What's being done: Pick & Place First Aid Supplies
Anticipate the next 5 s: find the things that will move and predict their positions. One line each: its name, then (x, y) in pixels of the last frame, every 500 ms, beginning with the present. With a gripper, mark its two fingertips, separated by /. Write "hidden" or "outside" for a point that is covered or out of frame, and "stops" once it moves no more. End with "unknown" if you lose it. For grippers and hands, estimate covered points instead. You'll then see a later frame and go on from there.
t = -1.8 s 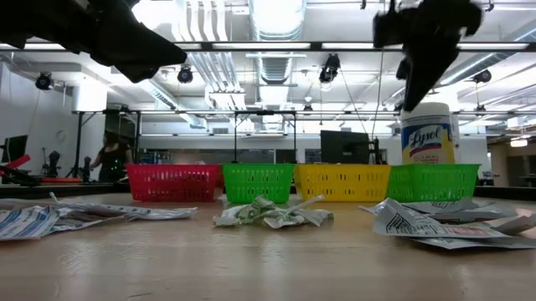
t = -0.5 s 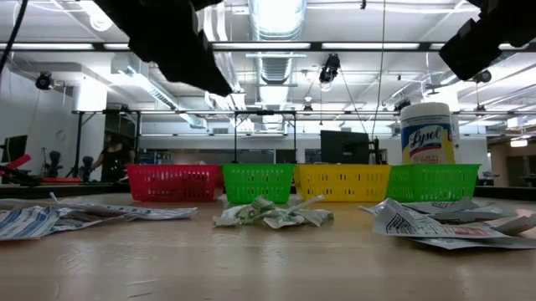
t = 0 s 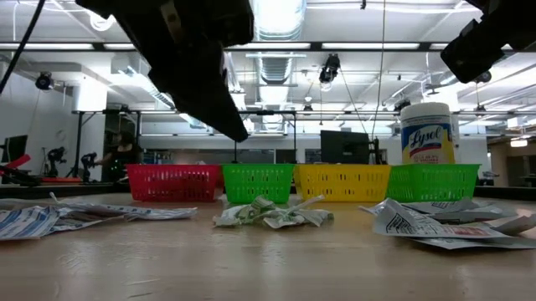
green and white bandage packet: (289, 207) (289, 207) (289, 207) (289, 207) (288, 207) (286, 207) (259, 206) stops
robot's left gripper: (244, 134)/(244, 133) (248, 151)/(256, 136) (241, 180)/(254, 167) (234, 191)/(252, 180) (222, 212)/(234, 209) (224, 213)/(235, 212) (229, 203)/(240, 205) (234, 182)/(244, 184) (247, 189)/(257, 189) (248, 203)/(259, 205) (245, 192)/(255, 195)
robot's right gripper: (457, 50)/(449, 56) (457, 44)/(447, 52) (457, 33)/(450, 39) (462, 31)/(451, 39) (460, 30)/(452, 37) (461, 27)/(450, 35) (459, 24)/(449, 32) stops

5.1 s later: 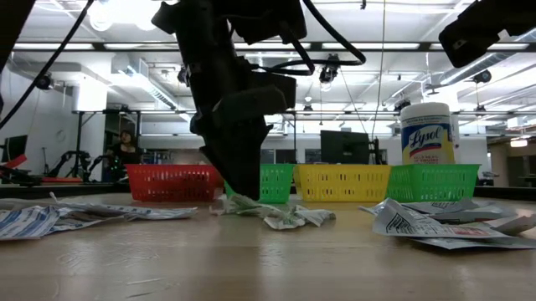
green and white bandage packet: (233, 208) (228, 208) (223, 208) (219, 208) (219, 208) (219, 208) (225, 208) (238, 207) stops
robot's left gripper: (244, 192)/(254, 196) (224, 196)/(233, 201) (213, 196)/(221, 202) (204, 178)/(209, 186) (219, 195)/(226, 201) (228, 190)/(236, 194) (201, 195)/(209, 201) (223, 203)/(232, 208) (230, 185)/(240, 188) (223, 193)/(233, 197) (222, 189)/(232, 191)

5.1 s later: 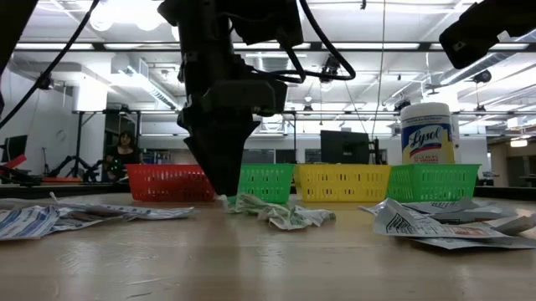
green and white bandage packet: (240, 205) (240, 205) (240, 205) (241, 205) (244, 207) (244, 207) (244, 207) (244, 207) (246, 206) (250, 205) (251, 204)
robot's left gripper: (222, 189)/(231, 191) (223, 189)/(228, 191) (222, 189)/(228, 191) (232, 190)/(235, 199) (235, 201)/(231, 213) (237, 202)/(230, 215) (233, 205)/(228, 216) (229, 206)/(224, 217) (242, 204)/(235, 214) (240, 207)/(237, 215) (240, 208)/(238, 213)

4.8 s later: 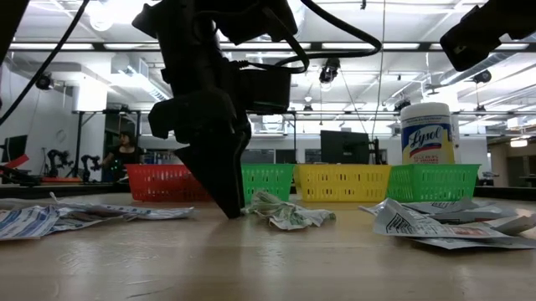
green and white bandage packet: (251, 205) (251, 202) (269, 168) (314, 86) (358, 26) (362, 24) (364, 21) (362, 24) (356, 30) (351, 41) (367, 73)
robot's left gripper: (240, 208)/(238, 214) (239, 209)/(238, 211) (226, 179)/(226, 179) (273, 81)/(273, 81) (342, 8)/(342, 8) (345, 8)/(345, 8) (347, 5)/(347, 5) (344, 8)/(344, 8) (341, 14)/(341, 14) (331, 35)/(333, 22) (291, 79)/(291, 72)
robot's right gripper: (462, 28)/(450, 38) (462, 28)/(450, 38) (461, 29)/(450, 38) (462, 29)/(450, 39) (447, 15)/(433, 25) (402, 15)/(383, 26) (360, 23)/(344, 31) (353, 34)/(346, 38) (355, 42)/(355, 42) (360, 58)/(360, 58) (377, 82)/(377, 82)

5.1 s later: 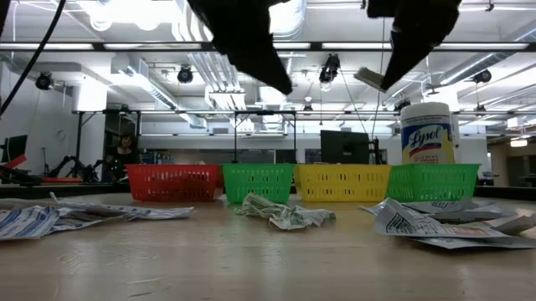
green and white bandage packet: (372, 80) (394, 129) (405, 160) hidden hidden hidden hidden hidden hidden hidden hidden
green and white bandage packet: (266, 206) (266, 206) (266, 206) (266, 206) (266, 206) (266, 206) (267, 206) (267, 207) (269, 206) (271, 197) (274, 189)
green and white bandage packet: (260, 212) (260, 212) (260, 212) (260, 212) (260, 212) (260, 212) (260, 212) (260, 212) (259, 210) (258, 205) (257, 199)
robot's left gripper: (286, 90)/(286, 86) (275, 109)/(277, 110) (276, 92)/(278, 93) (275, 89)/(277, 89) (273, 90)/(275, 90) (257, 117)/(257, 117) (258, 142)/(255, 142) (261, 188)/(255, 193) (260, 198)/(255, 204) (259, 204)/(258, 207) (257, 187)/(257, 188)
robot's right gripper: (383, 89)/(383, 89) (407, 134)/(407, 134) (420, 168)/(420, 168) (422, 178)/(422, 178) (422, 167)/(426, 168) (428, 111)/(430, 116) (428, 52)/(426, 60) (429, 61)/(427, 66) (434, 75)/(432, 81) (431, 73)/(430, 78) (429, 71)/(427, 77)

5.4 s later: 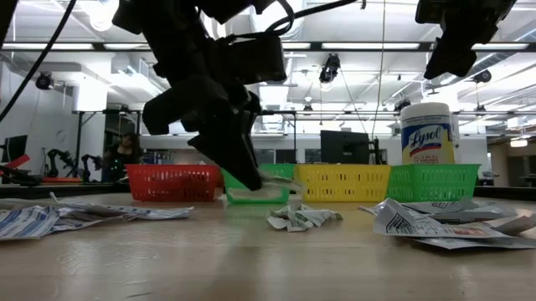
green and white bandage packet: (276, 182) (272, 198) (271, 205) (276, 199) (286, 173) (349, 66) (369, 37) (363, 51) (360, 54) (357, 61) (355, 65)
green and white bandage packet: (255, 194) (253, 204) (254, 210) stops
robot's left gripper: (259, 182)/(258, 183) (255, 207)/(254, 208) (258, 203)/(255, 208) (260, 191)/(259, 193) (270, 163)/(270, 163) (330, 68)/(330, 68) (349, 43)/(349, 43) (342, 56)/(342, 56) (341, 59)/(341, 59) (335, 70)/(335, 70) (342, 59)/(342, 59)
robot's right gripper: (429, 71)/(427, 77) (429, 72)/(428, 77) (430, 72)/(428, 78) (430, 73)/(428, 78) (429, 72)/(428, 78) (431, 51)/(427, 58) (407, 36)/(396, 50) (395, 49)/(380, 68) (381, 52)/(367, 70) (377, 52)/(366, 69) (370, 63)/(361, 77)

